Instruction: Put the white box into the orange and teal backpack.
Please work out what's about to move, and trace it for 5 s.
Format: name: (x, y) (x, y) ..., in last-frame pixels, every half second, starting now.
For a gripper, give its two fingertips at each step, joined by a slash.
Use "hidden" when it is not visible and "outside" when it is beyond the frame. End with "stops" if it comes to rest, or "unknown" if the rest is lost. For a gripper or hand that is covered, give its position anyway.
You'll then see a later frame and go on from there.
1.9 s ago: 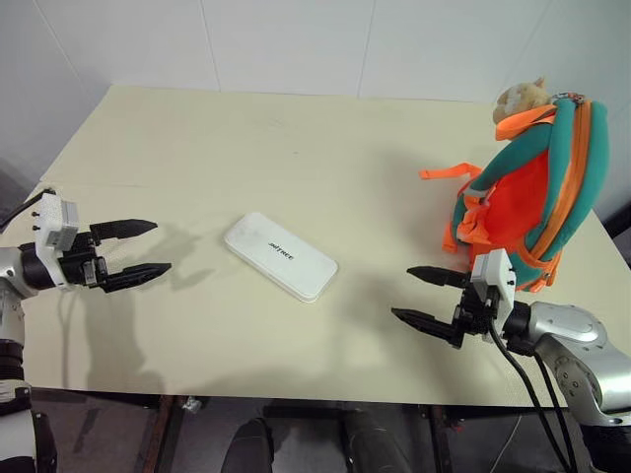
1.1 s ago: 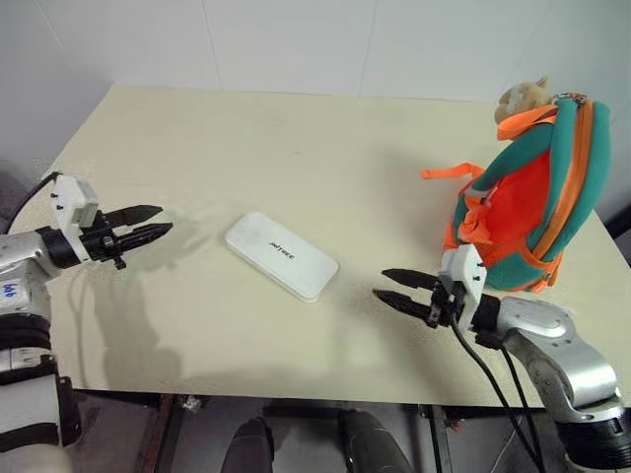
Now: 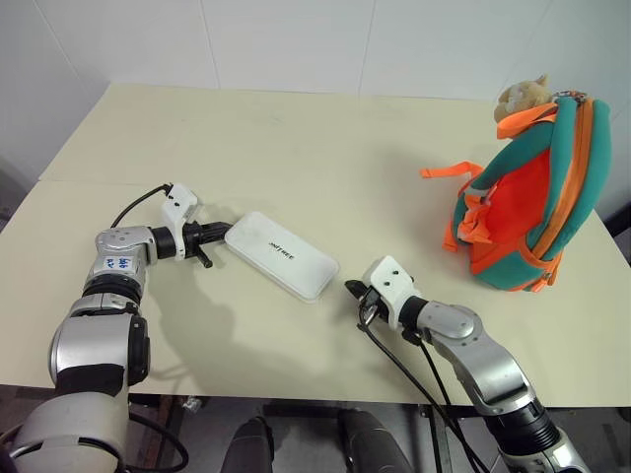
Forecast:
white box: (281, 256) (286, 267) (294, 281) (299, 292) (289, 293) (284, 292) (283, 297) (289, 297) stops
orange and teal backpack: (530, 195) (530, 195) (530, 195) (530, 195) (530, 195) (525, 192) (513, 189) (527, 192) stops
beige plush keychain: (523, 105) (523, 105) (523, 105) (523, 105) (523, 105) (515, 103) (502, 101) (517, 102) stops
left gripper: (232, 225)/(234, 229) (234, 238)/(236, 242) (236, 265)/(236, 269) (240, 289)/(238, 293) (240, 297)/(238, 301) (234, 294)/(233, 298) (219, 295)/(218, 299) (200, 231)/(208, 241) (189, 238)/(206, 254) (199, 277)/(209, 276) (223, 292)/(230, 285)
right gripper: (347, 281)/(345, 284) (341, 284)/(339, 288) (355, 288)/(354, 292) (363, 290)/(362, 293) (354, 289)/(352, 293) (356, 289)/(354, 293) (365, 284)/(363, 287) (366, 269)/(361, 283) (386, 254)/(372, 289) (379, 254)/(362, 292) (371, 253)/(353, 292)

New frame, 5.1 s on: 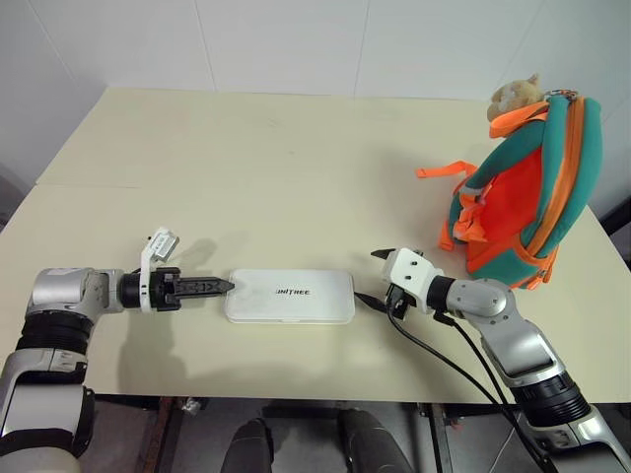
white box: (289, 297) (293, 296) (294, 286) (295, 263) (289, 240) (283, 225) (280, 223) (274, 218) (261, 208) (248, 197) (244, 192)
orange and teal backpack: (525, 192) (527, 193) (529, 194) (530, 195) (527, 192) (520, 189) (517, 186) (506, 188) (472, 212) (438, 236) (416, 245)
beige plush keychain: (516, 102) (517, 103) (519, 104) (522, 104) (518, 102) (511, 98) (513, 90) (495, 97) (430, 157) (364, 218) (332, 246)
left gripper: (228, 293)/(236, 286) (241, 294)/(249, 288) (251, 284)/(259, 279) (256, 262)/(263, 256) (250, 243)/(256, 237) (244, 231)/(248, 224) (242, 229)/(247, 222) (236, 223)/(241, 217) (224, 213)/(228, 205) (211, 202)/(215, 194) (206, 196)/(210, 189)
right gripper: (370, 253)/(352, 292) (370, 252)/(352, 291) (380, 243)/(359, 280) (406, 221)/(373, 254) (463, 192)/(422, 205) (509, 164)/(465, 161) (504, 148)/(475, 146) (491, 152)/(476, 151) (457, 215)/(445, 219) (423, 278)/(413, 288) (409, 305)/(403, 317)

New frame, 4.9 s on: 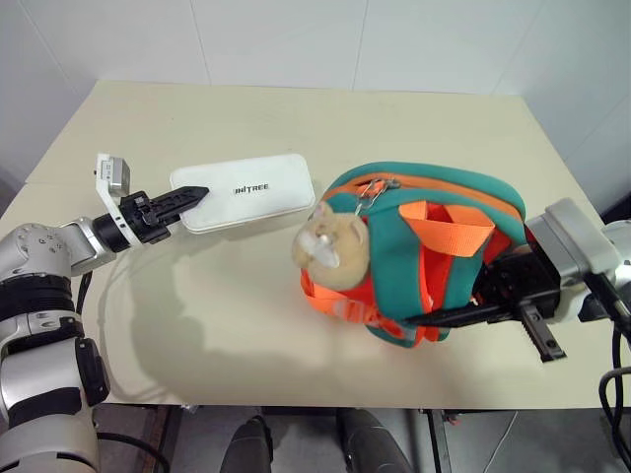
white box: (243, 193) (251, 190) (260, 187) (278, 187) (282, 189) (281, 180) hidden hidden hidden hidden hidden
orange and teal backpack: (416, 246) (416, 239) (417, 232) (421, 231) (422, 231) (421, 230) (418, 228) (416, 227) (413, 226) (409, 224) (406, 222)
beige plush keychain: (330, 248) (338, 235) (347, 222) (353, 217) (351, 219) (349, 220) (345, 216) (340, 213) (335, 212) (331, 211) (327, 210)
left gripper: (206, 197)/(209, 189) (208, 190)/(212, 187) (210, 183)/(216, 185) (227, 177)/(232, 184) (231, 175)/(237, 184) (243, 172)/(249, 181) (290, 183)/(294, 193) (336, 194)/(338, 205) (345, 204)/(345, 217) (347, 210)/(345, 227) (343, 207)/(338, 238)
right gripper: (409, 308)/(402, 320) (410, 294)/(404, 305) (412, 279)/(406, 289) (406, 274)/(401, 284) (402, 275)/(396, 285) (399, 275)/(393, 284) (397, 272)/(391, 281) (395, 269)/(389, 278) (390, 265)/(384, 274) (385, 263)/(379, 272) (382, 261)/(376, 270)

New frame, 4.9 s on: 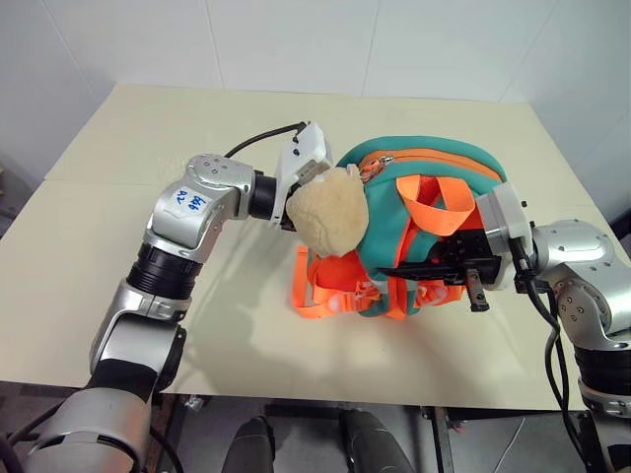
beige plush keychain: (327, 210) (326, 209) (325, 209) (327, 207) (327, 204) (327, 203) (325, 201) (326, 207) (332, 211) (317, 210) (299, 191)
left gripper: (349, 210)/(342, 239) (320, 197)/(319, 235) (292, 184)/(297, 230) (305, 210)/(305, 222) (328, 220)/(326, 227) (282, 194)/(286, 217) (274, 179)/(274, 213) (303, 176)/(304, 220) (320, 187)/(327, 226) (305, 192)/(314, 222) (288, 171)/(296, 201)

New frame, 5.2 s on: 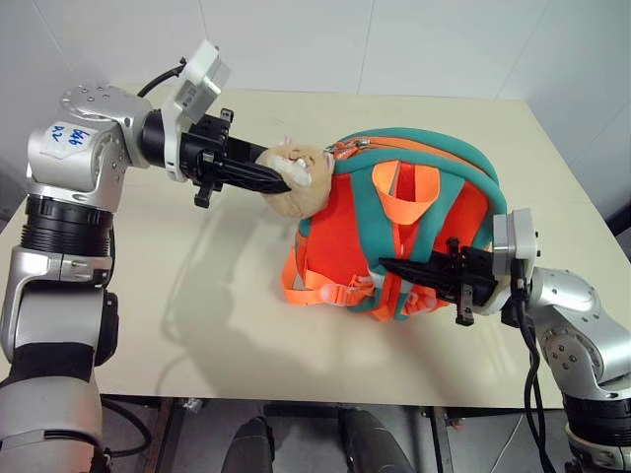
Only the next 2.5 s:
beige plush keychain: (294, 180) (263, 170) (235, 215) (251, 255) (263, 267) (268, 256)
left gripper: (284, 159)/(292, 189) (253, 149)/(263, 181) (230, 199)/(234, 223) (246, 241)/(247, 263) (260, 250)/(262, 275) (268, 232)/(273, 269)
right gripper: (385, 253)/(379, 260) (385, 257)/(379, 264) (385, 258)/(379, 265) (386, 259)/(380, 266) (390, 254)/(383, 265) (401, 255)/(390, 286)

